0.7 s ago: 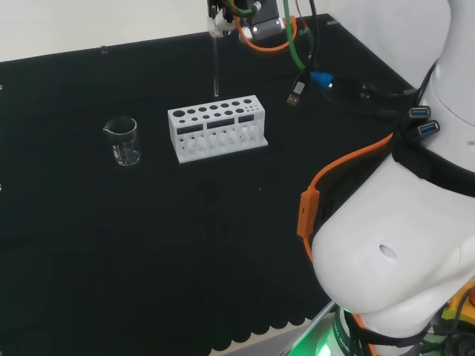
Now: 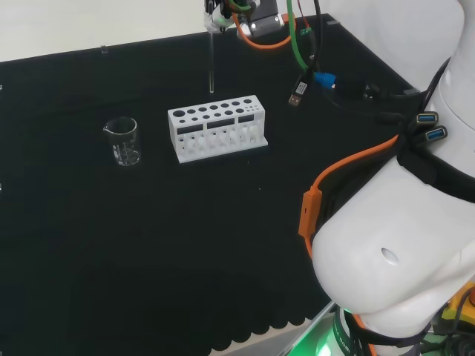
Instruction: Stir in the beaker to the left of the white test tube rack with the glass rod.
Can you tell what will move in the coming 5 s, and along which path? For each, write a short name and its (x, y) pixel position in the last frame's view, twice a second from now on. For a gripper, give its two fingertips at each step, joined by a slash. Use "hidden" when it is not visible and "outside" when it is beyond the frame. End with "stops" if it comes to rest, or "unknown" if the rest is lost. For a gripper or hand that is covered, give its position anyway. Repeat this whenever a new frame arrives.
glass rod: (212, 47) (187, 49) (162, 50) (141, 53) (131, 61) (121, 69) (121, 76) (124, 88) (121, 100) (115, 113) (114, 110)
robot gripper: (209, 31)/(215, 29) (184, 32)/(189, 30) (159, 34)/(164, 32) (137, 36)/(142, 34) (126, 44)/(131, 42) (115, 53)/(120, 50) (115, 60)/(120, 57) (119, 72)/(124, 69) (117, 84)/(122, 81) (110, 97)/(115, 94) (108, 94)/(114, 91)

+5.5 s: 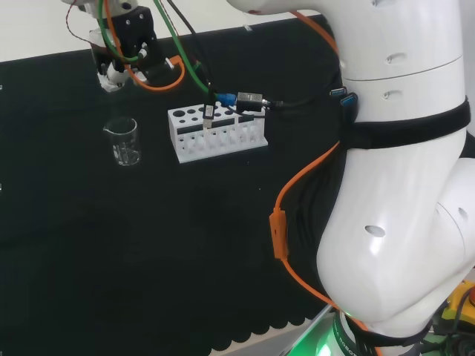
glass rod: (113, 107) (124, 106) (124, 108) (113, 112) (110, 113) (117, 112) (124, 110) (121, 112) (111, 116) (105, 119) (111, 115)
robot gripper: (107, 90)/(112, 88) (119, 89)/(124, 86) (119, 92)/(125, 89) (108, 97)/(113, 94) (104, 97)/(109, 94) (111, 95)/(116, 92) (118, 93)/(123, 90) (115, 96)/(120, 93) (105, 101)/(110, 98) (98, 104)/(103, 101) (104, 99)/(109, 96)

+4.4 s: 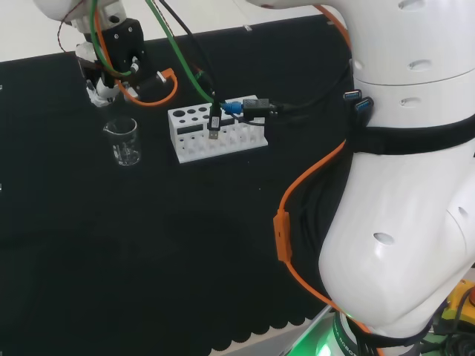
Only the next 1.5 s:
glass rod: (104, 120) (109, 116) (115, 112) (120, 108)
robot gripper: (96, 105)/(102, 102) (103, 100)/(108, 97) (109, 96)/(114, 93) (114, 92)/(120, 89)

